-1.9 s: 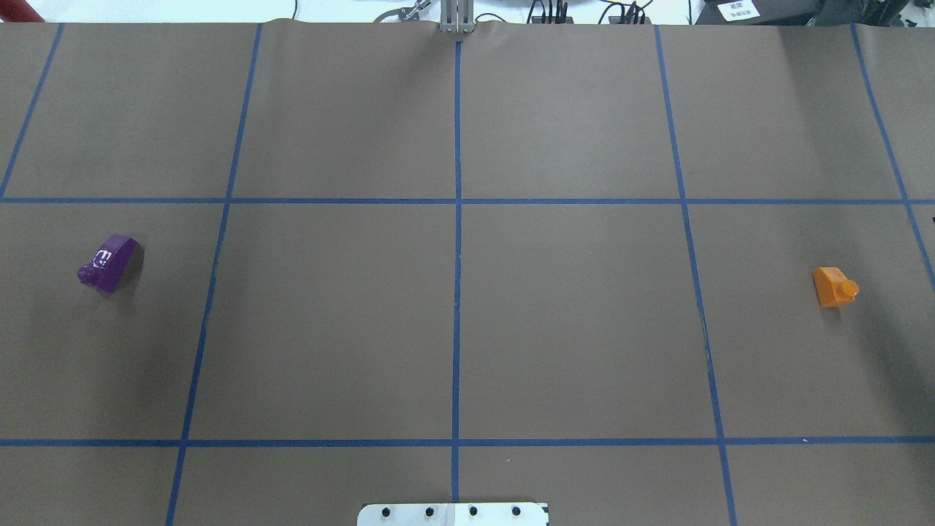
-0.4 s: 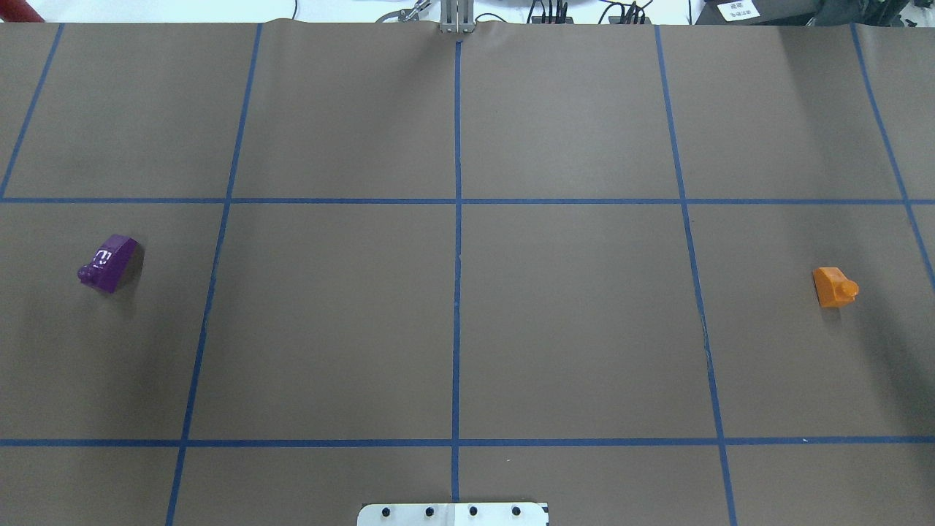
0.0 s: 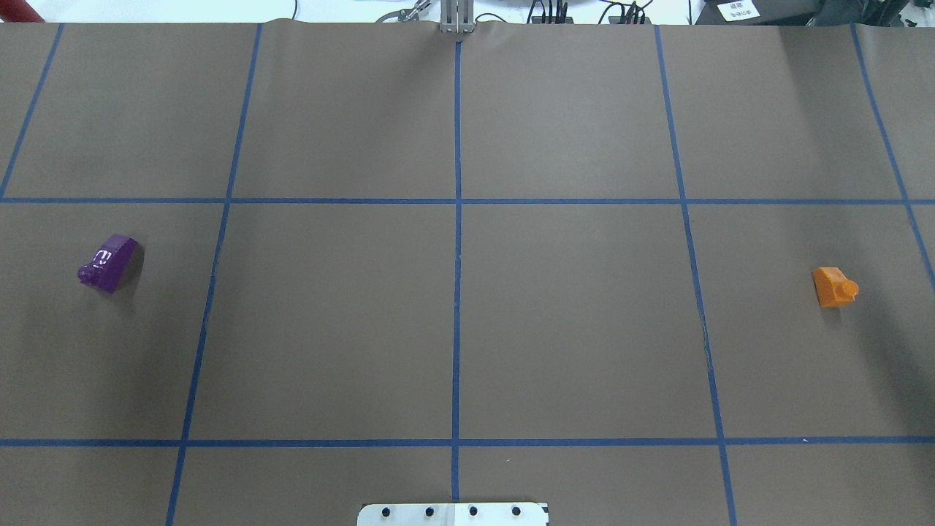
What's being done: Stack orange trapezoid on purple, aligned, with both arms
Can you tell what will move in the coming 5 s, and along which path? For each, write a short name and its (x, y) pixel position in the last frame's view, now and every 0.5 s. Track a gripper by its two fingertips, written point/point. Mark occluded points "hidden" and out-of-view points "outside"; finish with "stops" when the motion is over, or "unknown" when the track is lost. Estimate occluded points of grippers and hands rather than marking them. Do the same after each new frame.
purple trapezoid block: (110, 263) (110, 263) (110, 263) (110, 263) (110, 263) (110, 263) (110, 263) (111, 263) (188, 251) (286, 248) (364, 262)
robot's left gripper: outside outside outside outside (7, 231)/(54, 246) (63, 254)/(110, 268) (77, 265)/(122, 278) (86, 273)/(116, 281) (121, 263)/(139, 267) (276, 259)/(295, 260) (412, 278)/(432, 279)
robot's right gripper: outside outside outside outside outside outside outside outside outside (925, 216)/outside (912, 220)/outside

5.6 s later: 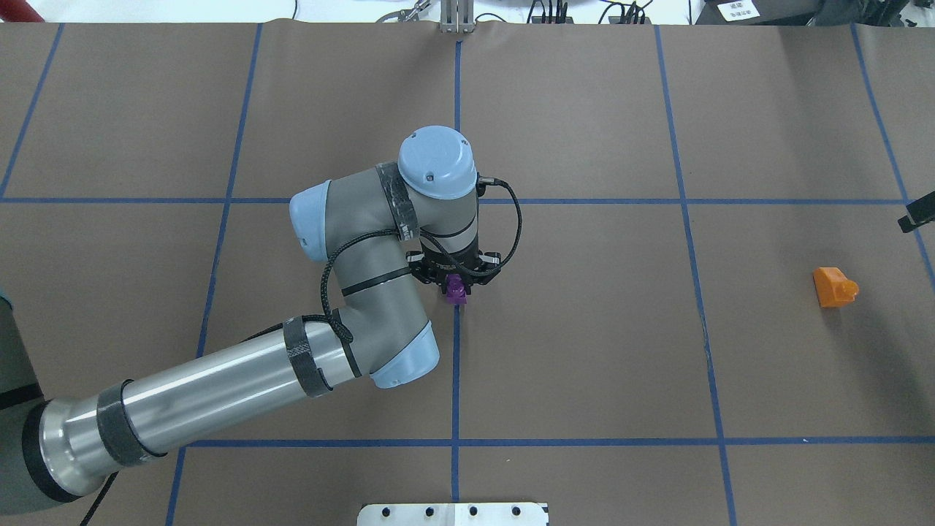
orange trapezoid block: (836, 288) (836, 288) (836, 288) (836, 288) (836, 288) (836, 288) (836, 288) (832, 285) (750, 282) (621, 279) (492, 276)
robot's left gripper: (446, 287)/(466, 288) (446, 290)/(466, 290) (438, 288)/(476, 288) (424, 248)/(480, 246) (414, 231)/(472, 227) (413, 231)/(471, 227) (413, 231)/(471, 226) (413, 231)/(471, 226) (373, 226)/(431, 224) (268, 230)/(324, 236) (197, 223)/(253, 234)
robot's right gripper: (906, 224)/outside (903, 226)/outside (897, 229)/outside (843, 248)/(897, 247) (820, 268)/(873, 267) (814, 275)/(865, 274) (818, 285)/(856, 283) (816, 283)/(835, 282) (705, 248)/(724, 249) (535, 260)/(555, 261) (463, 279)/(484, 279)

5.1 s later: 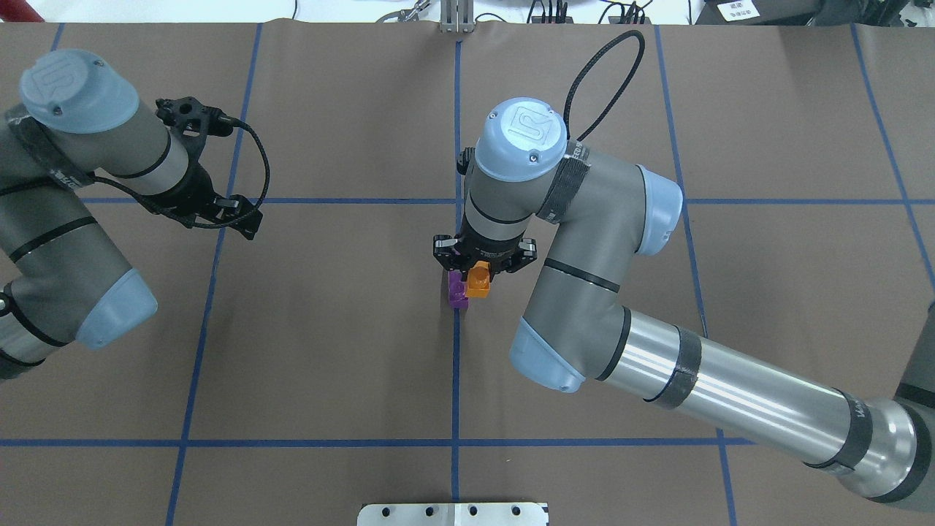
orange trapezoid block: (478, 276) (474, 280) (470, 284) (466, 285) (463, 285) stops
robot's left gripper: (196, 223)/(251, 234) (191, 223)/(246, 234) (191, 223)/(246, 234) (190, 224)/(246, 234) (191, 223)/(247, 234) (191, 223)/(247, 234) (192, 223)/(248, 234) (192, 223)/(248, 233) (139, 209)/(195, 222) outside/(48, 191) outside
robot's right gripper: (462, 280)/(484, 280) (460, 281)/(481, 281) (458, 284)/(478, 284) (456, 284)/(477, 284) (451, 286)/(472, 285) (452, 292)/(472, 291) (444, 292)/(480, 290) (433, 274)/(489, 273) (555, 236)/(613, 238) (745, 205)/(804, 199) (916, 191)/outside

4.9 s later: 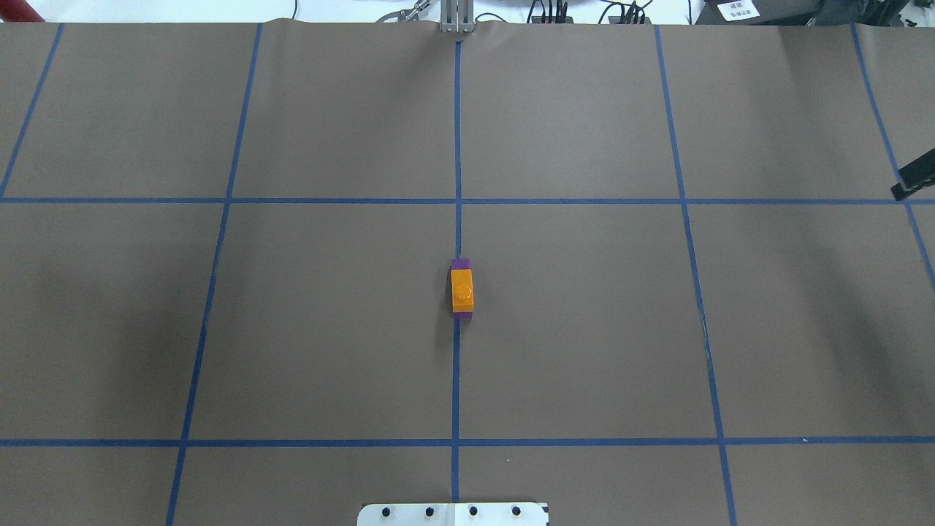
robot's right gripper: (892, 193)/outside outside outside outside outside outside stops

